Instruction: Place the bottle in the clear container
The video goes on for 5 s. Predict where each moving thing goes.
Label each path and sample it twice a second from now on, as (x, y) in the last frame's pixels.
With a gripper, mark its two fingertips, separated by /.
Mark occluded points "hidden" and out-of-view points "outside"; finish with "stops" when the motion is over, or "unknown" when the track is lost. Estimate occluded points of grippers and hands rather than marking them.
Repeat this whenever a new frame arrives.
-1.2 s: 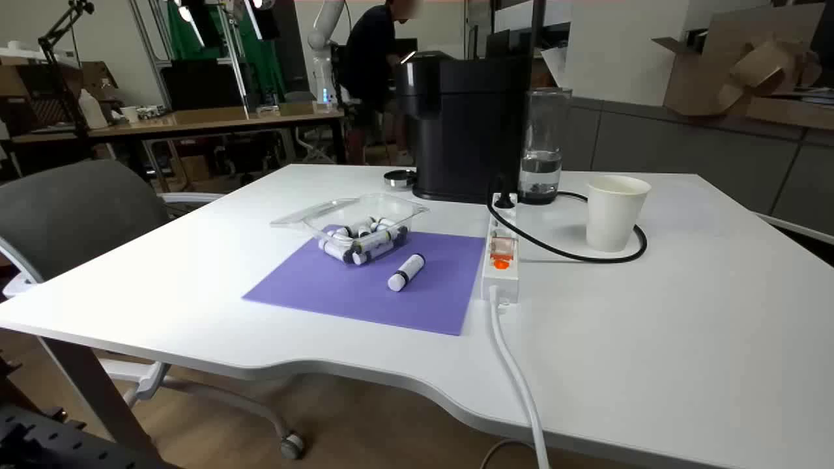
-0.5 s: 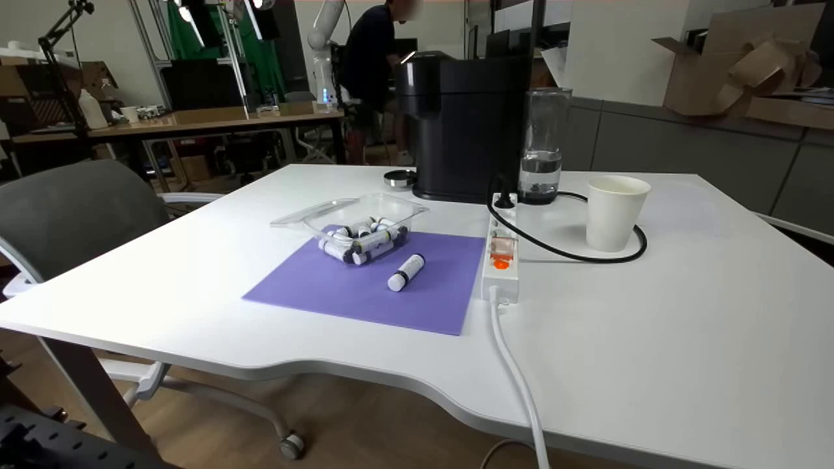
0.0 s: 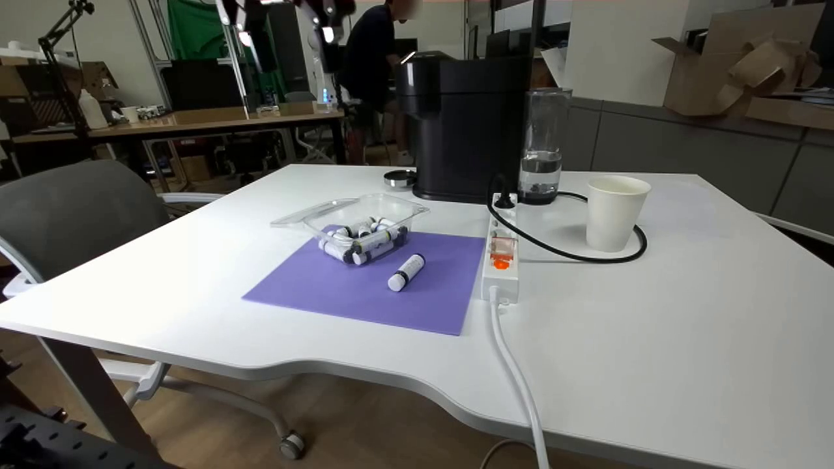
small white bottle with dark cap: (407, 272) (407, 272) (407, 272) (407, 272) (407, 272) (408, 272) (411, 267) (416, 246) (406, 194) (375, 188) (373, 208)
black robot gripper: (267, 72)/(332, 72) (316, 158)/(393, 163) (339, 193)/(413, 198) (360, 224)/(429, 230) (379, 252)/(442, 258) (388, 267)/(432, 272) (397, 272)/(425, 276) (406, 250)/(425, 252) (396, 199)/(415, 200) (365, 193)/(383, 194) (359, 208)/(385, 210)

